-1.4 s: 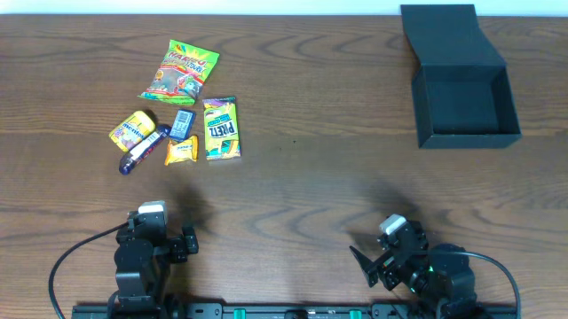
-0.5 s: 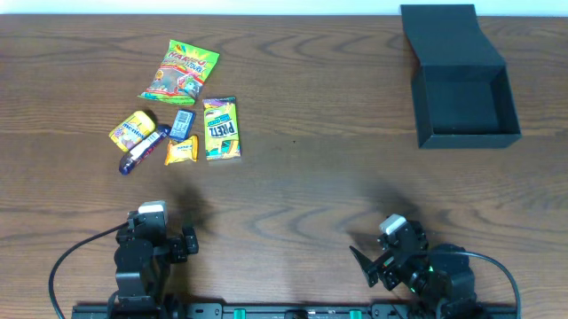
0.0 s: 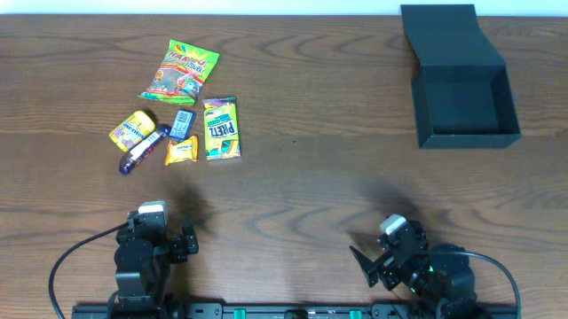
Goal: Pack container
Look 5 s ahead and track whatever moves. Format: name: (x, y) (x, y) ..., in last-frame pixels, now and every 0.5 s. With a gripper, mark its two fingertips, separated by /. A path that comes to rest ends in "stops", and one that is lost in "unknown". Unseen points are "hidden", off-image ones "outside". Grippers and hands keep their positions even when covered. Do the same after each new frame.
dark box with hinged lid: (459, 81) (459, 81) (459, 81) (459, 81) (459, 81) (460, 81) (468, 81) (406, 74) (321, 95) (303, 104) (301, 107)
right gripper: (351, 246)/(354, 247) (357, 225)/(368, 227) (364, 204)/(383, 207) (372, 181)/(398, 185) (398, 131)/(414, 130) (413, 107)/(428, 104) (419, 112)/(427, 110) (363, 104)/(370, 102) (274, 127)/(281, 123) (265, 128)/(274, 122) (276, 121)/(289, 113)

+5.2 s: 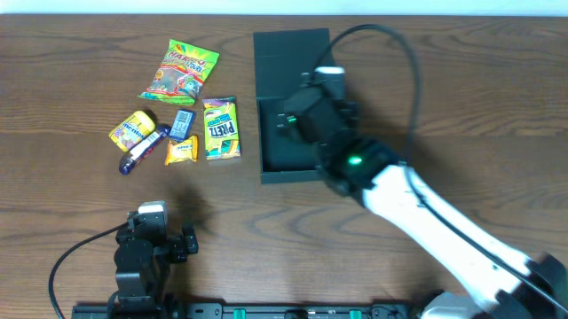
left gripper: (186, 223)/(191, 223) (186, 223)/(191, 223) (186, 223)/(191, 223) (186, 223)/(191, 223) (185, 212)/(191, 211) (182, 194)/(190, 190) (179, 175)/(190, 169) (171, 120)/(192, 114) (163, 65)/(194, 59) (162, 58)/(197, 53) (166, 74)/(200, 71)
right gripper: (280, 119)/(295, 110) (330, 159)/(345, 157) (380, 199)/(395, 203) (387, 235)/(399, 237) (387, 250)/(397, 250) (389, 251)/(398, 252) stops

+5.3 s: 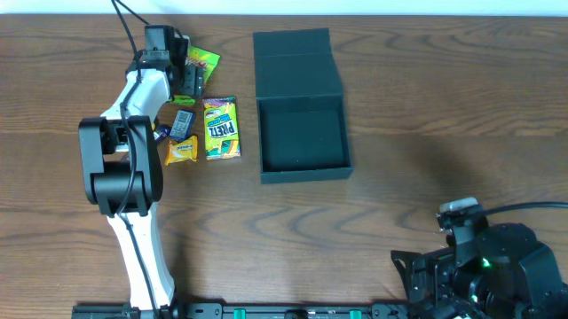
green Haribo candy bag: (181, 74) (185, 69) (185, 68) (196, 63) (224, 71) (277, 97) (304, 120) (294, 133) (292, 139) stops
left gripper: (169, 78)/(201, 78) (177, 76)/(188, 76) (177, 75)/(188, 75) (189, 67)/(199, 67) (217, 73)/(227, 74) (270, 99)/(279, 103) (298, 122)/(307, 127) (288, 131)/(301, 138) (267, 128)/(287, 136) (202, 114)/(224, 122) (137, 100)/(161, 108)

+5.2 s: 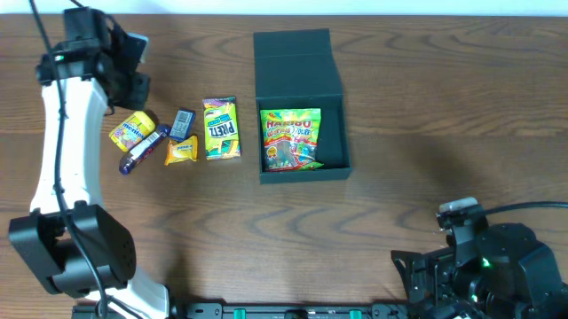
yellow Mentos bottle: (132, 130) (132, 130) (130, 130) (126, 128) (118, 113) (157, 96) (244, 89) (317, 119) (329, 138) (333, 147) (334, 150)
left gripper: (115, 96)/(140, 104) (109, 117)/(132, 131) (117, 125)/(140, 140) (116, 123)/(136, 137) (105, 106)/(129, 115) (142, 89)/(171, 92) (229, 82)/(259, 84) (304, 111)/(332, 116) (316, 132)/(346, 133) (318, 140)/(352, 140) (318, 139)/(354, 139)

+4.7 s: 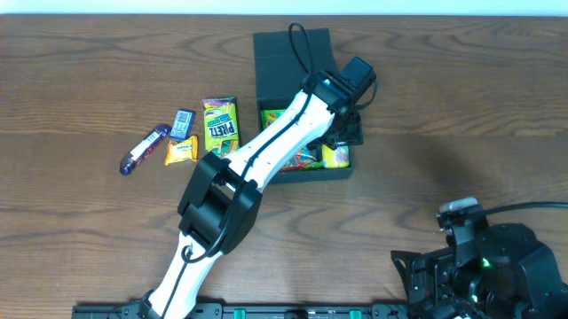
left gripper: (319, 142)/(357, 142) (318, 137)/(351, 137) (320, 141)/(349, 142) (324, 146)/(349, 149) (326, 150)/(348, 154) (280, 102)/(301, 106) (206, 92)/(230, 92) (178, 112)/(202, 112) (169, 131)/(193, 131) (169, 142)/(195, 142) (169, 154)/(196, 154)

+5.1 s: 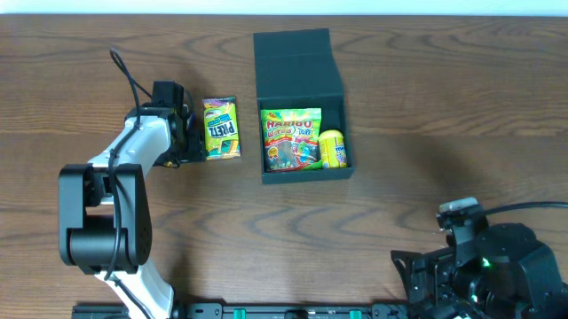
small orange snack packet: (179, 152) (176, 143) hidden hidden (328, 119) (328, 121) stops
left gripper: (169, 156)/(196, 156) (166, 145)/(191, 145) (177, 131)/(201, 132) (247, 127)/(268, 130) (317, 123)/(335, 128) (316, 121)/(340, 127) (313, 119)/(340, 124) (319, 122)/(338, 126) (325, 124)/(336, 128) (326, 128)/(335, 131) (324, 117)/(338, 122)

